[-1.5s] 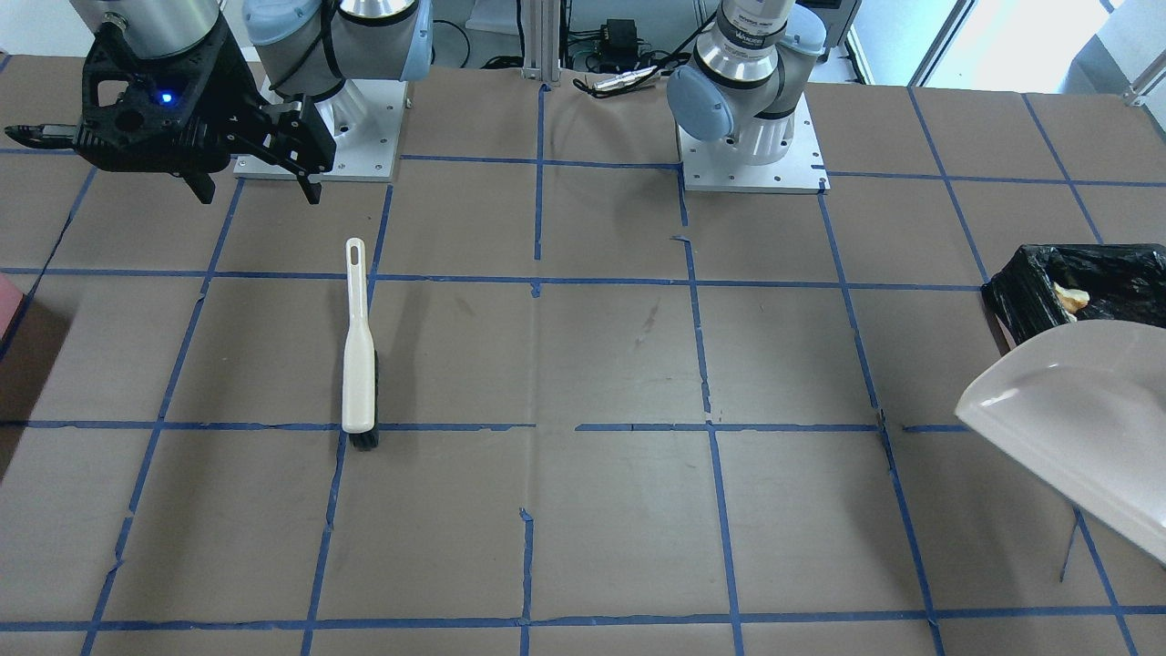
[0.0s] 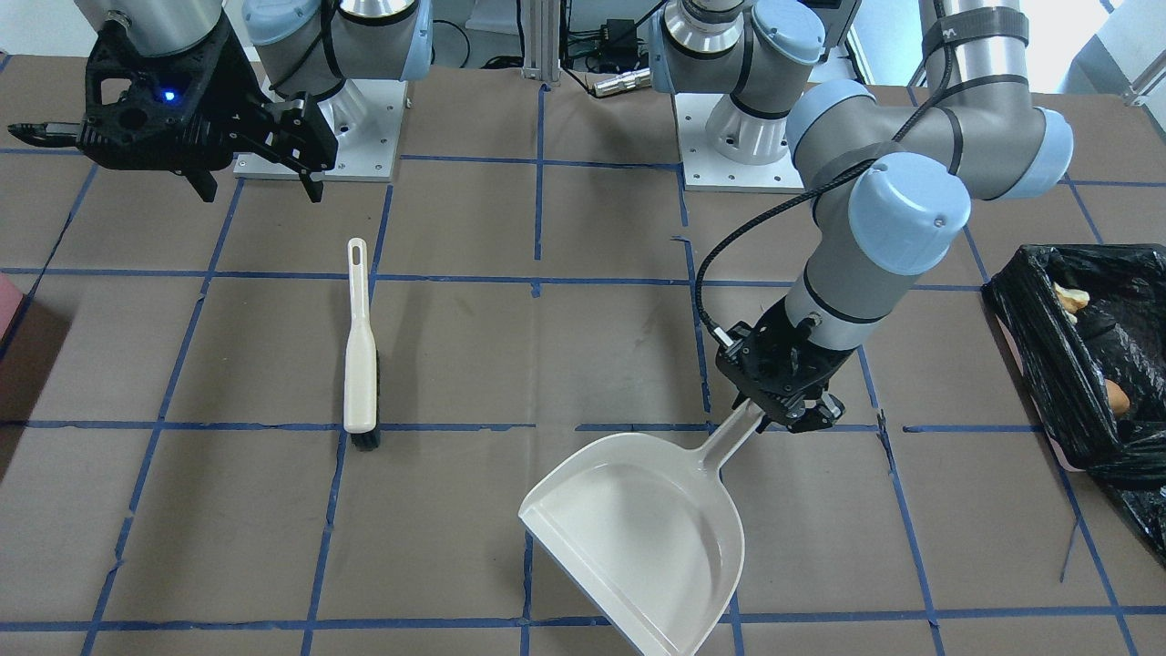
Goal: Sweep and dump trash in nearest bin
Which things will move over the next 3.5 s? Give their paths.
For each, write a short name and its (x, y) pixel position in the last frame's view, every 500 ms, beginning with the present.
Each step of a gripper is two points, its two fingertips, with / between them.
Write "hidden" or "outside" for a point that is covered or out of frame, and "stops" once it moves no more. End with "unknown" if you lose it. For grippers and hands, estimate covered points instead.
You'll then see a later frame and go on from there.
white plastic dustpan: (641, 530) (596, 545) (552, 559) (523, 555) (499, 552) stops
robot's left gripper: (758, 424)/(738, 406) (684, 438)/(661, 424) (609, 441)/(585, 432) (570, 444)/(547, 436) (553, 430)/(517, 422) (638, 407)/(564, 400) (759, 306)/(679, 304) (827, 202)/(739, 204)

